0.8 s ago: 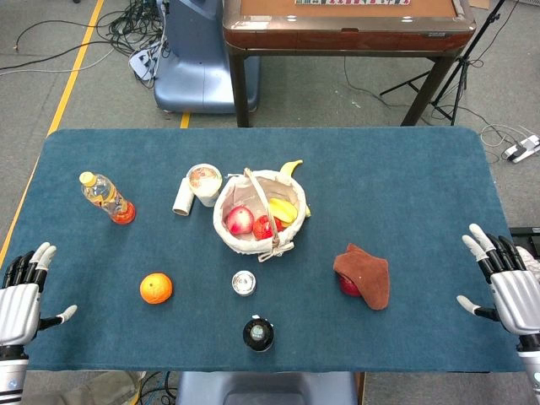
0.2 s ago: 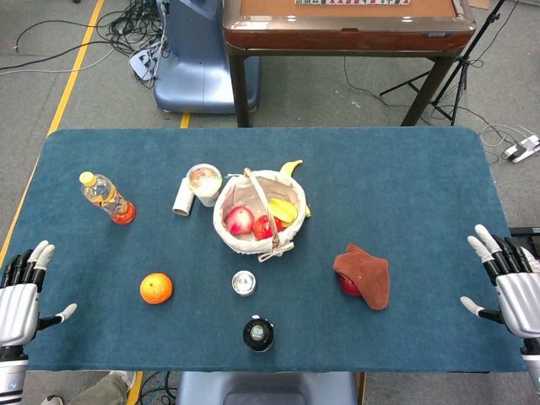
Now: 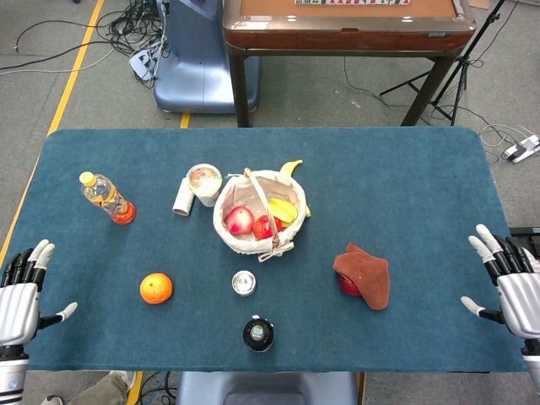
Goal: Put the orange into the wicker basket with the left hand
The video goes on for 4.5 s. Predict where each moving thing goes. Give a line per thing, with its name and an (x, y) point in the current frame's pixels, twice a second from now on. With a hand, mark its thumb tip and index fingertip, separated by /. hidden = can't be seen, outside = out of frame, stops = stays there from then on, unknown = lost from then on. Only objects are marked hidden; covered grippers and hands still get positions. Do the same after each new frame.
orange: (156, 288) (156, 288) (156, 288) (156, 288) (161, 283) (165, 270) (184, 251) (207, 236) (229, 225) (247, 223)
left hand: (76, 305)/(53, 246) (106, 307)/(106, 249) (131, 307)/(148, 253) (143, 304)/(163, 261) (152, 299)/(167, 264) (159, 287)/(169, 252) (179, 269)/(187, 231) (202, 255)/(209, 216) (221, 244)/(228, 205) (228, 241)/(237, 199)

